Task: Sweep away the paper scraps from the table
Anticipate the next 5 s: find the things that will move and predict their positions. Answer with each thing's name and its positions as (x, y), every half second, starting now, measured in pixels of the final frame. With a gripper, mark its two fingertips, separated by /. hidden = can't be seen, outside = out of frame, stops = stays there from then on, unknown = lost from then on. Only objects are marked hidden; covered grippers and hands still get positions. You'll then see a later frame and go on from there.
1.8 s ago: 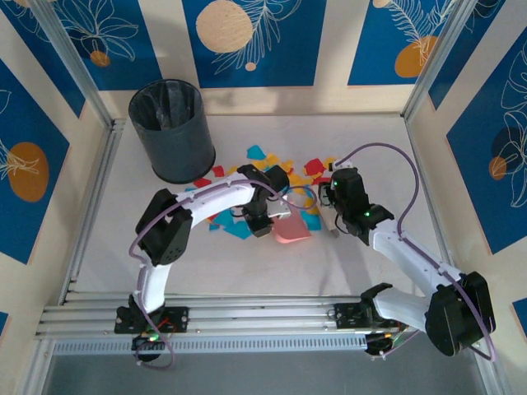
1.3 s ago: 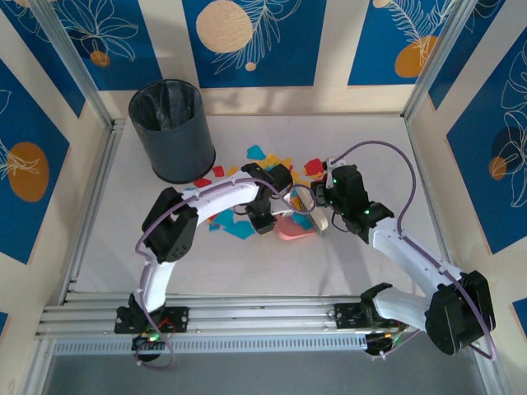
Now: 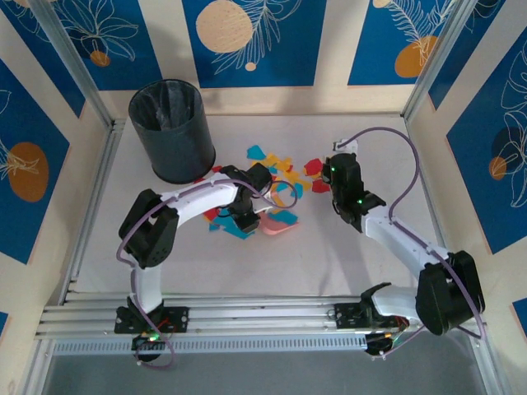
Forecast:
cream hand brush: (338, 185) (343, 174) (336, 172) (325, 178) (315, 187) (305, 196) (310, 196) (321, 193) (319, 200) (323, 201) (324, 202)
yellow paper scrap: (277, 203) (276, 203) (276, 203) (274, 205) (272, 209) (269, 212) (270, 214) (271, 215) stops
red paper scrap: (314, 167) (314, 167) (312, 168) (305, 172) (295, 180) (286, 188) (283, 190) (286, 188) (286, 186) stops
red paper scrap: (321, 185) (321, 185) (321, 185) (314, 190) (303, 197) (292, 204) (289, 208) (291, 210) stops
yellow paper scrap: (331, 164) (331, 164) (325, 166) (315, 173) (307, 182) (298, 191) (297, 196) stops
robot's right gripper: (334, 158)/(342, 158) (348, 146)/(355, 147) (332, 146)/(339, 146) (312, 155)/(318, 154) (301, 167)/(308, 165) (299, 175)/(306, 173) (308, 168)/(315, 167) (320, 168)/(328, 167) (316, 173)/(323, 172) (322, 173)/(329, 173) (325, 174)/(332, 174)

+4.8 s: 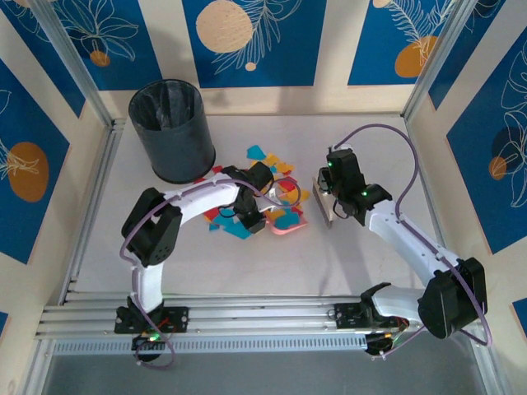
pink dustpan: (282, 215) (282, 215) (283, 215) (284, 208) (285, 196) (276, 170) (255, 143) (229, 118) (202, 92) (187, 87) (182, 91)
cream hand brush: (324, 201) (316, 204) (309, 206) (315, 203) (326, 198) stops
long blue paper scrap: (287, 221) (287, 221) (287, 221) (288, 214) (290, 204) (282, 176) (261, 147) (233, 120) (206, 93) (184, 90) (175, 101)
yellow paper scrap: (275, 213) (276, 214) (275, 214) (276, 208) (276, 197) (267, 172) (247, 147) (222, 124) (197, 101) (179, 99) hidden
red paper scrap: (295, 209) (296, 209) (296, 209) (300, 202) (306, 191) stops
yellow paper scrap: (301, 195) (295, 195) (287, 193) (285, 191) stops
robot's left gripper: (254, 224)/(257, 229) (254, 224)/(257, 229) (255, 225)/(258, 230) (255, 222)/(259, 226) (255, 213)/(259, 218) (250, 192)/(254, 196) (241, 160)/(246, 163) (221, 135)/(226, 136) (201, 124)/(206, 122) (188, 120)/(192, 117) (189, 123)/(190, 117)
robot's right gripper: (327, 172)/(334, 172) (318, 177)/(325, 177) (306, 180)/(312, 179) (316, 171)/(323, 170) (330, 169)/(338, 168) (329, 171)/(337, 171) stops

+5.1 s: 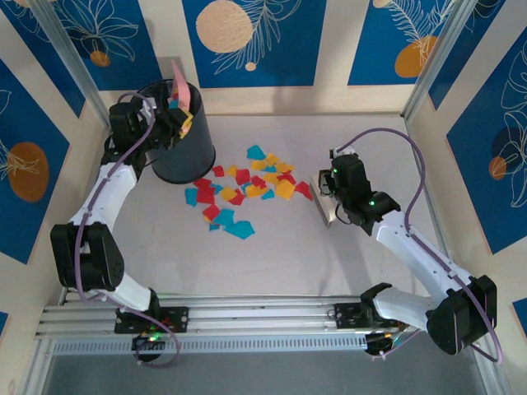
pink dustpan: (181, 91) (180, 91) (179, 91) (181, 91) (184, 97) (189, 108) (197, 120) (205, 132) (224, 148) (243, 164) (257, 197)
cream hand brush: (324, 199) (324, 199) (322, 200) (320, 199) (311, 193) (300, 185) (300, 182) (301, 179) (308, 183) (315, 186) (336, 185)
red paper scrap: (286, 179) (286, 179) (286, 179) (286, 179) (286, 179) (286, 179) (286, 179) (286, 179) (294, 189) (302, 198) (304, 198)
red paper scrap: (304, 190) (304, 190) (303, 190) (303, 189) (304, 190) (306, 191) (307, 191) (308, 192) (315, 193) (323, 193) (322, 194)
yellow paper scrap: (285, 189) (285, 189) (285, 189) (285, 189) (285, 189) (285, 189) (285, 190) (285, 191) (292, 200) (300, 210) (300, 210)
robot's left gripper: (190, 121)/(191, 116) (192, 114)/(191, 108) (191, 112)/(189, 106) (192, 117)/(191, 111) (192, 125)/(193, 120) (189, 144)/(194, 143) (193, 161)/(197, 161) (197, 165)/(202, 165) (207, 174)/(212, 175) (222, 188)/(227, 191) (233, 214)/(238, 218)
robot's right gripper: (326, 173)/(333, 173) (326, 173)/(333, 173) (324, 174)/(332, 174) (323, 174)/(330, 174) (318, 171)/(326, 171) (306, 154)/(313, 155) (303, 145)/(309, 148) (313, 152)/(319, 155) (328, 168)/(334, 171) (329, 160)/(336, 162) (353, 156)/(360, 158)

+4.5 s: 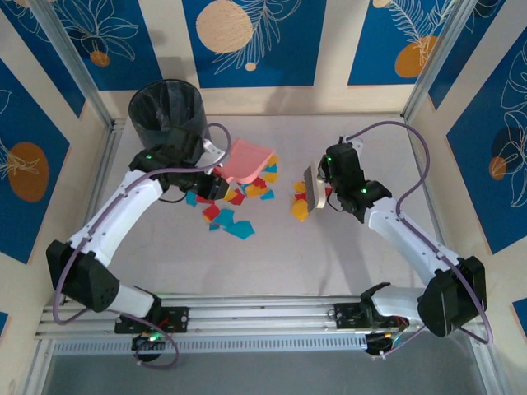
pink dustpan: (243, 164) (257, 197) (266, 219) (270, 222) (275, 220) (280, 212) stops
cream hand brush: (315, 186) (336, 185) (346, 185) (342, 184) (333, 184) (319, 185) (310, 187) (310, 186) (309, 186) (305, 189) (303, 190)
red paper scrap: (302, 198) (304, 198) (305, 198) (305, 198) (304, 198) (300, 197) (292, 199) (286, 205) (283, 209) stops
red paper scrap: (323, 193) (322, 194) (322, 194) (322, 194) (318, 194) (307, 194) (297, 199) (291, 207) (288, 212) stops
yellow paper scrap: (300, 210) (300, 210) (301, 210) (301, 210) (300, 209) (293, 206) (283, 203) (277, 207) (273, 210) stops
robot's left gripper: (222, 189)/(227, 191) (233, 215)/(238, 219) (238, 232)/(241, 237) (239, 236)/(243, 241) (247, 229)/(250, 234) (254, 221)/(257, 226) stops
robot's right gripper: (329, 160)/(336, 162) (353, 156)/(360, 158) (353, 160)/(360, 161) (343, 155)/(350, 155) (327, 156)/(334, 156) (311, 160)/(318, 159) (300, 167)/(306, 165) (299, 172)/(305, 170) (306, 158)/(313, 157) (301, 163)/(307, 162) (297, 166)/(304, 165)

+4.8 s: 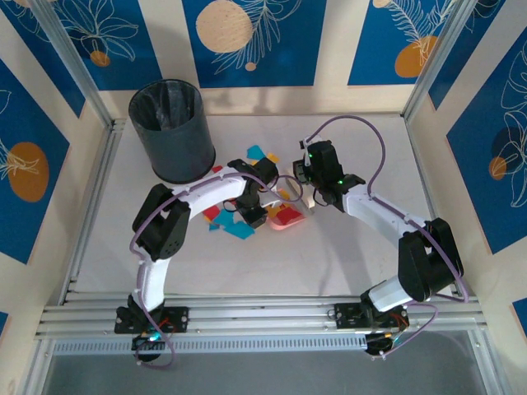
pink dustpan: (281, 211) (280, 211) (279, 210) (279, 194) (271, 158) (233, 110) (197, 89) (185, 86) (183, 87) (181, 88) (179, 88)
cream hand brush: (301, 191) (306, 189) (312, 188) (319, 189) (320, 192) (318, 194) (317, 196) stops
red paper scrap: (283, 211) (282, 211) (281, 211) (282, 197) (275, 160) (239, 110) (202, 86) (183, 82) (176, 85) (171, 90) hidden
red paper scrap: (289, 215) (288, 215) (287, 215) (288, 200) (280, 162) (243, 110) (206, 84) (185, 79) (177, 83) (172, 88) hidden
yellow paper scrap: (273, 211) (272, 210) (271, 210) (270, 196) (262, 163) (225, 117) (192, 97) (178, 95) (176, 96) (170, 97) hidden
robot's left gripper: (252, 220)/(256, 224) (253, 219)/(256, 224) (253, 220)/(256, 225) (251, 209)/(255, 214) (247, 182)/(252, 186) (220, 140)/(226, 142) (196, 122)/(201, 120) (189, 117)/(192, 113) (190, 115)/(192, 110) (190, 114)/(191, 108) (191, 112)/(190, 106)
robot's right gripper: (298, 164)/(304, 163) (297, 168)/(303, 167) (306, 162)/(312, 161) (324, 163)/(331, 163) (326, 165)/(333, 165) (323, 166)/(330, 167) (321, 169)/(328, 169) stops

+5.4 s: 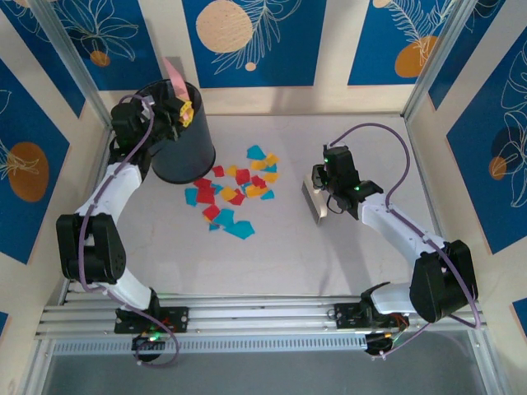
pink dustpan: (178, 89) (179, 85) (179, 81) (175, 93) (171, 104) (170, 112) (175, 114) (197, 122) (228, 132) (244, 161) (254, 179)
cream hand brush: (315, 197) (310, 197) (306, 197) (275, 202) (245, 207) (229, 211) (236, 213) (264, 208) (298, 200) (316, 194) (327, 191)
large blue paper scrap: (240, 230) (240, 230) (240, 230) (240, 230) (240, 230) (241, 230) (244, 230) (272, 226) (301, 220) (305, 219) (307, 218)
blue paper scrap: (224, 217) (224, 217) (224, 217) hidden hidden hidden hidden hidden hidden hidden (299, 201)
small blue paper scrap: (214, 226) (214, 226) (214, 226) (214, 226) (214, 226) (215, 226) (217, 225) (246, 216) (280, 204) (284, 204) (286, 203)
red paper scrap: (212, 212) (212, 212) (212, 212) (212, 212) (212, 212) (212, 212) (214, 212) (246, 202) (282, 192) (287, 191) (290, 190)
robot's left gripper: (191, 109)/(189, 103) (191, 106)/(189, 101) (190, 109)/(190, 103) (182, 130)/(186, 127) (167, 144)/(173, 143) (166, 147)/(172, 147) (172, 149)/(178, 149) (189, 155)/(195, 156) (210, 162)/(216, 164) (221, 182)/(226, 185) (230, 209)/(233, 213)
robot's right gripper: (319, 170)/(326, 170) (318, 170)/(325, 170) (308, 170)/(315, 170) (280, 162)/(286, 162) (242, 173)/(247, 172) (230, 179)/(235, 179) (245, 180)/(250, 180) (280, 176)/(285, 177) (315, 170)/(320, 172) (323, 161)/(328, 163) (347, 168)/(354, 169)

